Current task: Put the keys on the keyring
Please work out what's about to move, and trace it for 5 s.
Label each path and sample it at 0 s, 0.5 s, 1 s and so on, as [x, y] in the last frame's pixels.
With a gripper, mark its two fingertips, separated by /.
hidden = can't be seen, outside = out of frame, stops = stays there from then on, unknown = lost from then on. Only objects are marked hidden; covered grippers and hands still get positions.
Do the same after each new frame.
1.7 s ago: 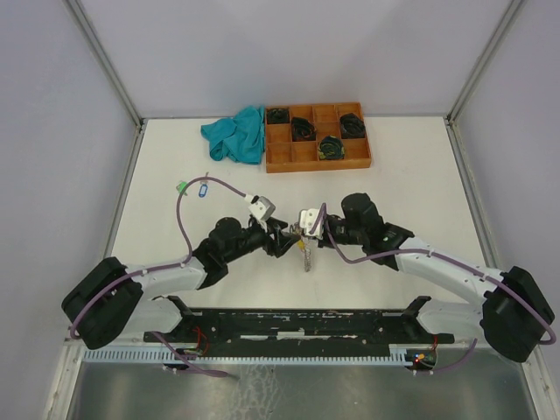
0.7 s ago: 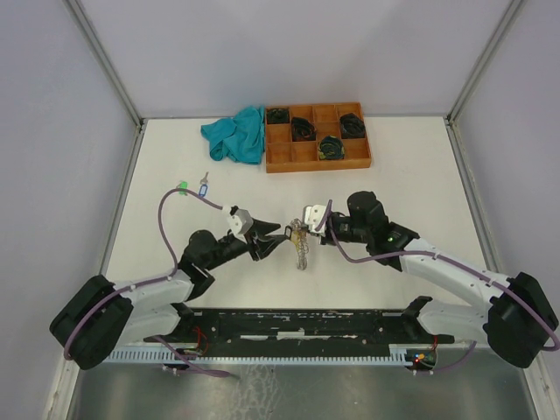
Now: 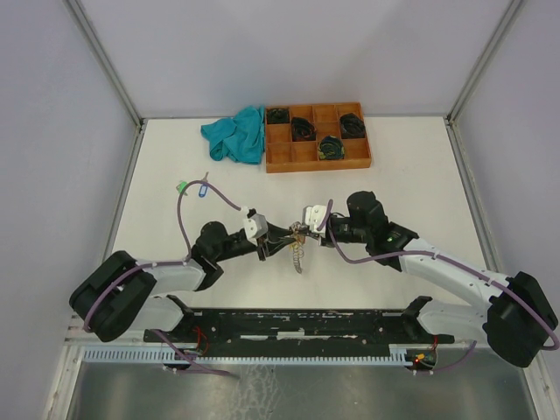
large metal keyring with yellow grip and keys: [297, 249] [298, 249] [299, 249] [298, 253] [295, 259] [296, 261] [298, 258] [297, 256] stops

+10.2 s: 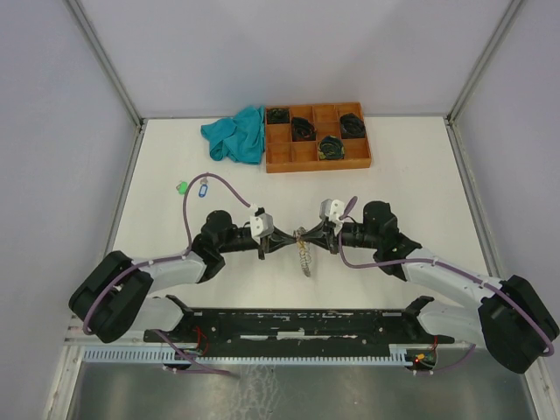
large metal keyring with yellow grip and keys: [304, 254] [301, 260] [302, 257] [298, 259] [294, 261] [296, 261] [298, 261] [301, 263] [304, 264] stops
robot's left gripper: [296, 239]/[296, 239] [293, 242]/[293, 242] [293, 239]/[294, 242] [292, 236]/[293, 243] [293, 242]/[293, 246] [294, 249]/[294, 249] [292, 244]/[292, 244] [291, 248]/[291, 248] [292, 249]/[292, 249] stops
robot's right gripper: [301, 237]/[301, 237] [302, 241]/[302, 241] [298, 238]/[298, 238] [297, 239]/[297, 239] [296, 242]/[296, 242] [295, 241]/[295, 241] [297, 243]/[297, 241] stops

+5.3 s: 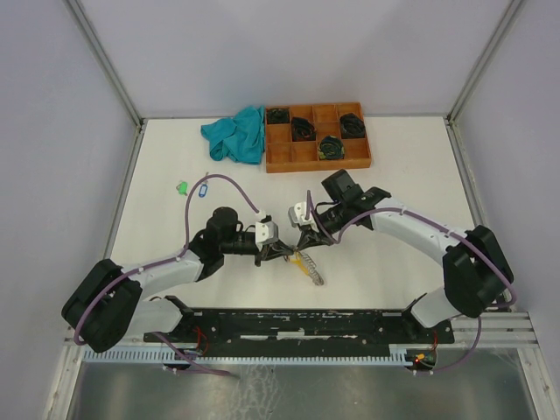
large metal keyring with yellow grip and keys: [307, 267] [308, 260] [309, 253] [305, 249] [293, 246] [294, 244] [299, 254] [300, 262] stops
robot's left gripper: [293, 252]/[293, 252] [295, 247]/[295, 247] [296, 246]/[296, 246] [294, 241]/[294, 241] [285, 232]/[287, 238] [282, 224]/[286, 231] [280, 219]/[285, 227] [244, 207]/[256, 212] [238, 218]/[252, 221] [253, 237]/[263, 240] [268, 253]/[276, 256]
robot's right gripper: [298, 247]/[298, 247] [301, 241]/[301, 241] [297, 237]/[297, 237] [290, 233]/[290, 233] [295, 226]/[295, 226] [295, 226]/[295, 226] [297, 231]/[297, 231] [283, 244]/[283, 244] [281, 246]/[281, 242] [286, 239]/[289, 229] [291, 246]/[294, 237]

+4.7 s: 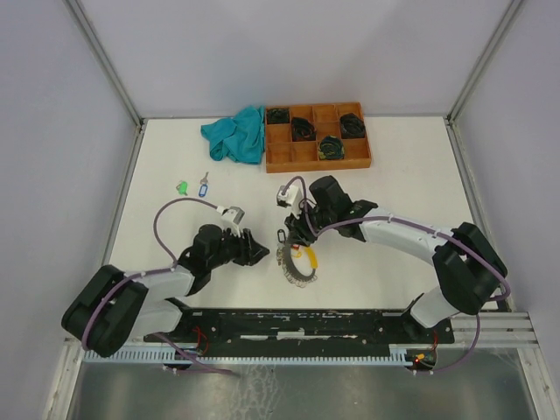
robot's left gripper: [259, 248]/[268, 250] [272, 251]/[280, 254] [281, 254]/[283, 255] [283, 255]/[285, 256] [278, 248]/[283, 250] [261, 238]/[267, 241] [259, 239]/[266, 241] [260, 243]/[267, 245] stops
robot's right gripper: [288, 241]/[291, 232] [290, 247]/[294, 238] [290, 246]/[294, 238] [291, 247]/[293, 239] [288, 263]/[288, 251] [288, 261]/[288, 255] [286, 256]/[286, 251] [285, 253]/[284, 249] stops

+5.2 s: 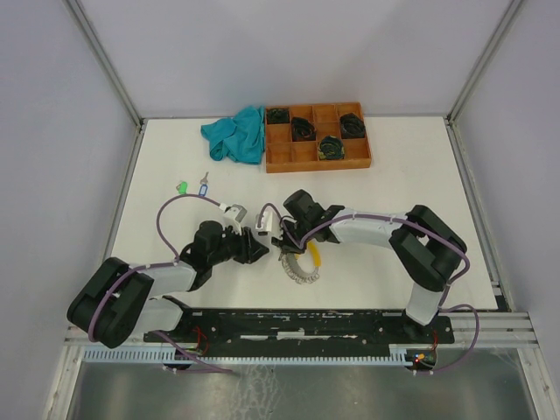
large metal keyring with yellow grip and keys: [301, 262] [299, 262] [295, 256] [291, 249] [292, 252] [301, 251] [299, 241] [290, 231] [294, 239] [303, 240] [300, 248]
robot's left gripper: [262, 247]/[268, 249] [262, 247]/[268, 249] [262, 231]/[268, 235] [276, 223]/[280, 229] [290, 227]/[293, 234] [289, 233]/[293, 241] [288, 241]/[292, 250] [277, 229]/[284, 239] [275, 214]/[283, 224] [282, 222]/[286, 230] [286, 231]/[288, 238]
robot's right gripper: [283, 251]/[283, 248] [282, 248]/[282, 248] [285, 236]/[285, 236] [288, 227]/[288, 227] [289, 225]/[289, 225] [290, 225]/[290, 225] [292, 224]/[292, 224] [296, 215]/[296, 215] [294, 218]/[294, 218] [292, 225]/[292, 225] [292, 231]/[292, 231]

